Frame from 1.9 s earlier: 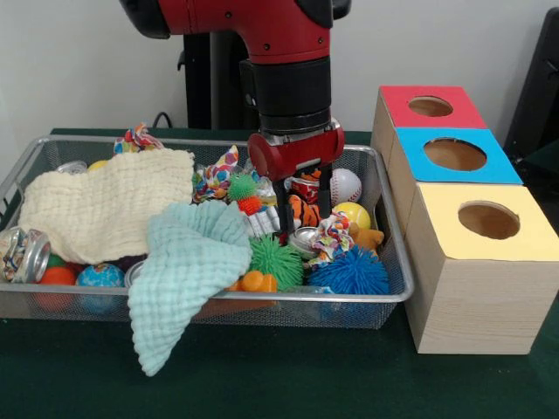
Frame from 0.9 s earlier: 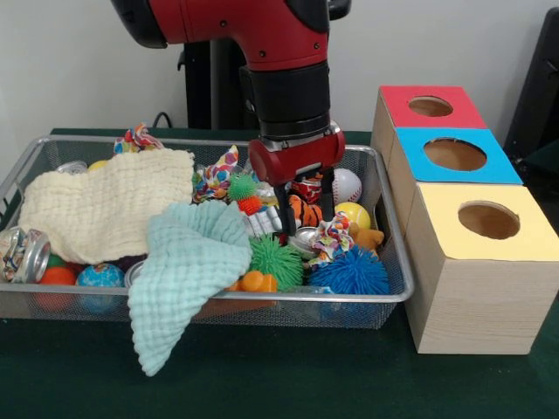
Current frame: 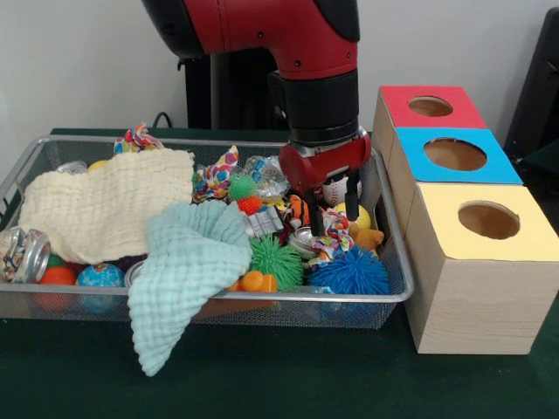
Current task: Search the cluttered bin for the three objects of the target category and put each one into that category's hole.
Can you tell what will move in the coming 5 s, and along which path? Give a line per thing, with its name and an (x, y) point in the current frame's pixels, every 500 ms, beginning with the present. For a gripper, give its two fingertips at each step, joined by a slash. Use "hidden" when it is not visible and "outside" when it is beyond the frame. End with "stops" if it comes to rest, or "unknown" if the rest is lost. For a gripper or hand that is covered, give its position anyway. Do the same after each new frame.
crumpled polka-dot paper: (331, 239) (330, 241) (331, 239) (331, 238) (336, 237) (345, 237) (350, 237) (348, 236) (346, 234) stops
gripper: (346, 221)/(322, 234) (342, 223)/(318, 235) (319, 222)/(303, 230) (305, 230)/(305, 230) (318, 229)/(296, 239) (329, 229)/(303, 241) (336, 230)/(309, 242) (352, 227)/(324, 240) (353, 221)/(323, 232) (368, 223)/(340, 236) (357, 224)/(331, 235)

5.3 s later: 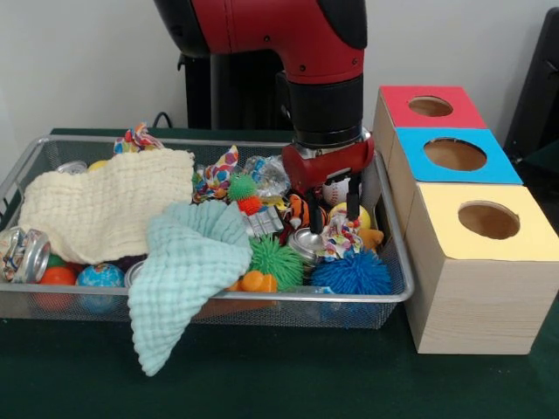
gripper: (349, 220)/(324, 232) (341, 221)/(316, 232) (334, 224)/(308, 235) (339, 227)/(313, 238) (339, 232)/(329, 237) (345, 236)/(345, 236) (347, 226)/(347, 226) (341, 191)/(341, 191) (341, 185)/(341, 185) (358, 189)/(327, 200) (366, 201)/(338, 213)

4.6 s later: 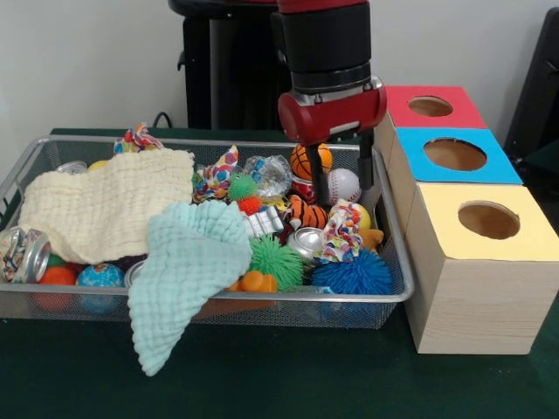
gripper: (359, 191)/(328, 202) (366, 204)/(339, 215) (356, 205)/(330, 216) (345, 205)/(319, 215) (340, 215)/(312, 225) (346, 232)/(318, 242) (357, 236)/(329, 247) (362, 231)/(335, 242) (353, 228)/(327, 238) (331, 234)/(331, 234) (326, 235)/(326, 235)

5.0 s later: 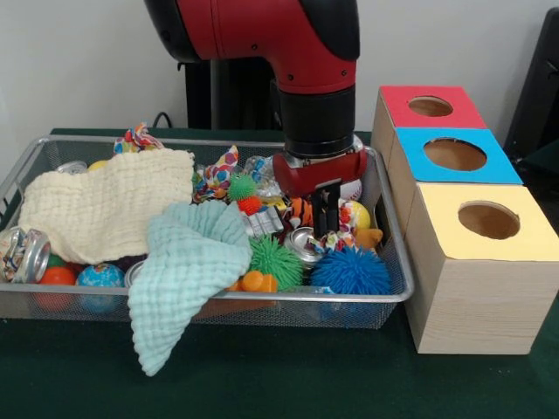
crumpled polka-dot paper: (335, 229) (340, 213) (341, 191) (354, 185) (385, 185) (445, 204) (472, 219) (496, 210) (506, 205) (502, 204) (499, 204)
gripper: (325, 236)/(325, 236) (327, 214)/(327, 214) (329, 184)/(329, 184) (340, 179)/(340, 179) (373, 176)/(373, 176) (429, 193)/(429, 193) (456, 208)/(456, 208) (486, 200)/(486, 200) (496, 194)/(496, 194) (491, 195)/(491, 195) (485, 200)/(485, 200)

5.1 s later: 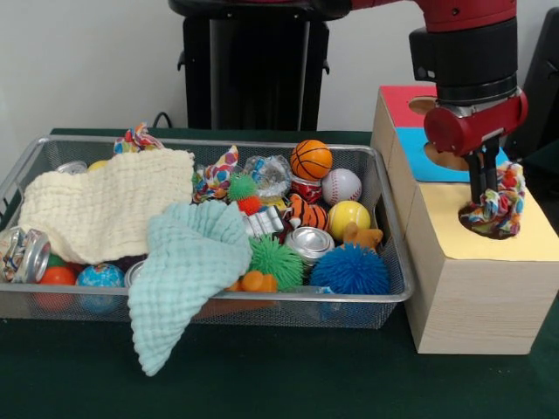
crumpled polka-dot paper: (498, 204) (493, 210) (491, 214) (492, 215) (494, 216) (494, 216) hidden hidden hidden hidden hidden
gripper: (483, 200)/(483, 200) (469, 212)/(469, 212) (465, 220)/(465, 220) (467, 220)/(467, 220) (471, 219)/(471, 219) (472, 221)/(472, 221) (469, 229)/(469, 229) (467, 242)/(467, 242) (467, 246)/(467, 246) (468, 235)/(468, 235) (476, 193)/(476, 193)

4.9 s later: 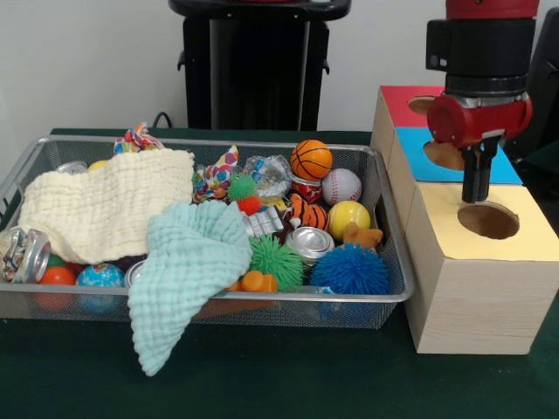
gripper: (474, 199)/(474, 199) (482, 184)/(482, 184) (455, 184)/(455, 184) (365, 162)/(365, 162) (247, 138)/(247, 138) (196, 145)/(196, 145) (208, 154)/(208, 154) (221, 151)/(221, 151) (227, 136)/(203, 150) (224, 142)/(202, 155) (234, 154)/(215, 169)

